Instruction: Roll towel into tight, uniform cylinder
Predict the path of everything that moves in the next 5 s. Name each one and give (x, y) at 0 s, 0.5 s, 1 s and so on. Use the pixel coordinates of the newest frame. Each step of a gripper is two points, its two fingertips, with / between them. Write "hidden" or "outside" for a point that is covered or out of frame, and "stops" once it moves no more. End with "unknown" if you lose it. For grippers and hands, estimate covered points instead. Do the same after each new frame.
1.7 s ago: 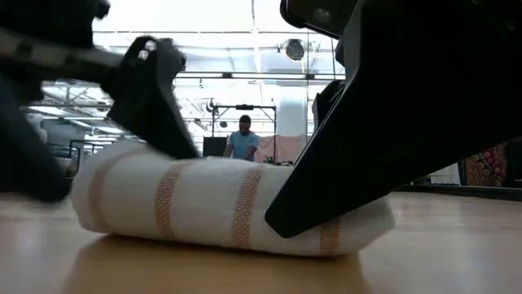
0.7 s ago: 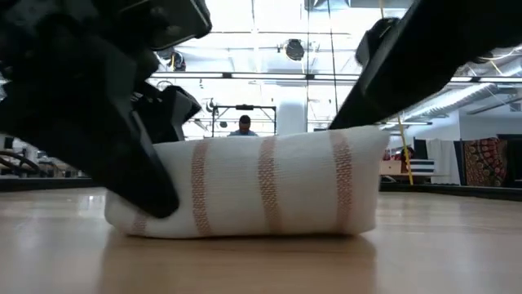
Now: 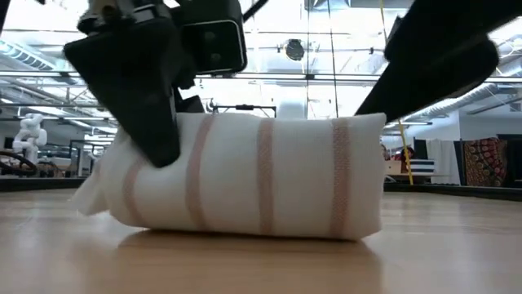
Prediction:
white towel with red stripes: (238, 176) (269, 176) (267, 177) (257, 178) (249, 180) (249, 188) (248, 192) (242, 193) (238, 193) (238, 193) (242, 190)
robot's left gripper: (178, 179)/(165, 161) (221, 133)/(218, 106) (188, 141)/(183, 111) (177, 160)/(171, 131) (175, 162)/(168, 133) (180, 165)/(173, 133) (178, 104)/(151, 44) (167, 36)/outside (222, 115)/(177, 65) (198, 117)/(75, 142) (207, 175)/(90, 236)
robot's right gripper: (397, 62)/(361, 123) (410, 38)/(374, 83) (355, 67)/(340, 103) (335, 72)/(318, 122) (308, 109)/(304, 140) (314, 183)/(306, 187) (314, 207)/(305, 203) (290, 212)/(292, 206) (296, 218)/(296, 212) (299, 220)/(297, 212) (301, 222)/(298, 213)

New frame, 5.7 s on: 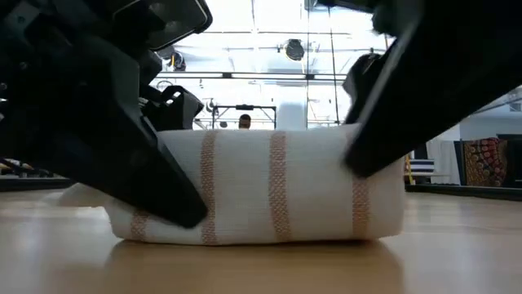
white towel with red stripes: (249, 185) (260, 177) (271, 178) (269, 184) (267, 187) (268, 187) (268, 188) (266, 185) (255, 187) (243, 186) (225, 183)
robot's left gripper: (211, 207)/(182, 222) (194, 192)/(167, 182) (217, 187)/(205, 161) (198, 210)/(190, 182) (215, 206)/(215, 179) (214, 205)/(214, 178) (216, 205)/(216, 178) (208, 200)/(215, 151) (209, 82)/outside (199, 14)/outside (188, 53)/(178, 35)
robot's right gripper: (353, 170)/(329, 176) outside/(367, 60) (390, 65)/(346, 110) (312, 132)/(313, 144) (321, 229)/(320, 202) (304, 189)/(315, 179) (293, 236)/(313, 216) (314, 252)/(319, 245) (312, 260)/(318, 261) (316, 258)/(324, 268) (274, 228)/(276, 229)

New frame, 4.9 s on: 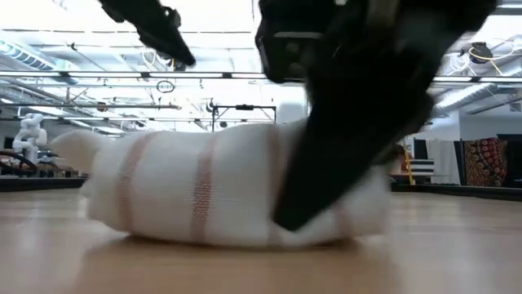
white towel with red stripes: (232, 184) (193, 180) (188, 177) (183, 174) (184, 174) (189, 176) (193, 178) (185, 176) (178, 177) (172, 178) (171, 179)
robot's left gripper: (189, 66)/(174, 50) (158, 76)/(146, 45) (153, 82)/(77, 38) (175, 135)/(121, 145) (162, 155)/(98, 143) (155, 178)/(94, 188) (144, 202)/(118, 200) (119, 196)/(110, 191) (118, 187)/(111, 178) (111, 194)/(103, 185) (105, 201)/(99, 193)
robot's right gripper: (298, 239)/(301, 242) (238, 207)/(242, 211) (225, 194)/(229, 201) (208, 189)/(213, 195) (208, 189)/(213, 195) (205, 188)/(210, 194) (210, 191)/(215, 197) (269, 103)/(272, 137) (246, 144)/(254, 149) (232, 169)/(238, 160) (216, 195)/(226, 178)

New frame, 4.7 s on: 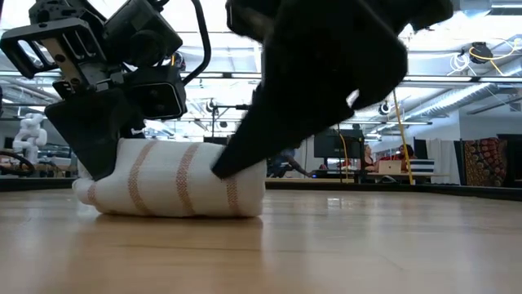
white towel with red stripes: (171, 179) (170, 179) (172, 178) (157, 175) (157, 176) (163, 177) (167, 177) (170, 176) (170, 174) (173, 173) (175, 171)
robot's left gripper: (111, 195)/(103, 187) (110, 199)/(103, 191) (117, 199)/(112, 190) (128, 153)/(108, 107) (124, 95)/(91, 46) (138, 140)/(100, 126) (165, 142)/(119, 130) (161, 176)/(122, 185) (149, 180)/(141, 179) (159, 153)/(154, 145) (153, 161)/(151, 152)
robot's right gripper: (219, 174)/(226, 165) (216, 203)/(225, 185) (216, 202)/(221, 199) (211, 200)/(213, 200) (205, 196)/(208, 198) (212, 196)/(215, 200) (215, 189)/(218, 195) (214, 187)/(217, 193) (217, 172)/(222, 186) (261, 69)/(260, 112) (245, 106)/(251, 120)

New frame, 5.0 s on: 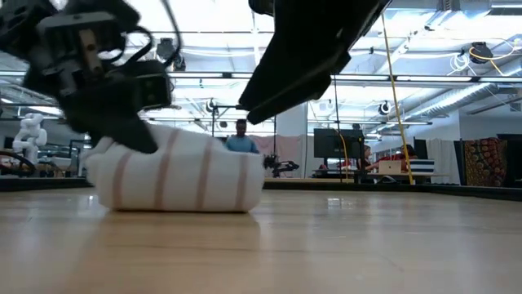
white towel with red stripes: (175, 171) (144, 177) (143, 177) (143, 177) (142, 177) (140, 176) (135, 175) stops
robot's left gripper: (153, 161)/(151, 152) (121, 179)/(118, 170) (119, 189)/(115, 176) (112, 199)/(109, 186) (108, 188)/(102, 149) (57, 129)/(37, 58) (105, 162)/(105, 146) (137, 196)/(131, 194) (166, 190)/(163, 190) (111, 49)/(96, 31) (124, 72)/outside
robot's right gripper: (245, 106)/(251, 120) (212, 102)/(220, 115) (187, 135)/(194, 142) (185, 185)/(193, 180) (189, 194)/(194, 191) (195, 195)/(203, 199) (199, 187)/(211, 202) (186, 173)/(209, 198) (178, 165)/(209, 197) (171, 158)/(204, 194) (168, 155)/(200, 191)

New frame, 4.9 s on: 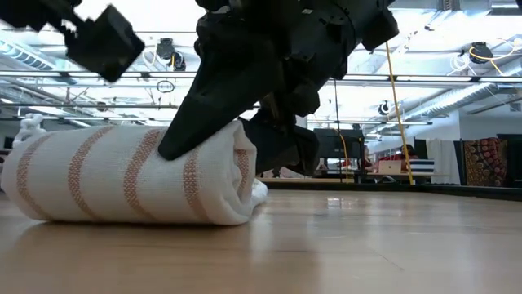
white towel with red stripes: (132, 174) (129, 174) (130, 176) (145, 180) (148, 172) (150, 171) (152, 170) (153, 171) (155, 173) (158, 172) (158, 169)
robot's left gripper: (124, 44)/outside (148, 141)/(53, 120) (134, 150)/(42, 135) (136, 204)/(64, 209) (95, 215)/(69, 204) (114, 189)/(104, 164) (131, 170)/(131, 143) (133, 169)/(136, 143) (143, 180)/(147, 155) (125, 160)/(132, 103) (151, 103)/(142, 57)
robot's right gripper: (168, 157)/(200, 191) (170, 152)/(200, 190) (170, 149)/(201, 190) (172, 151)/(200, 189) (260, 67)/(270, 119) outside/(246, 54) (175, 120)/(215, 135) (160, 152)/(201, 160) (161, 203)/(199, 204) (170, 204)/(190, 206) (171, 204)/(189, 207)

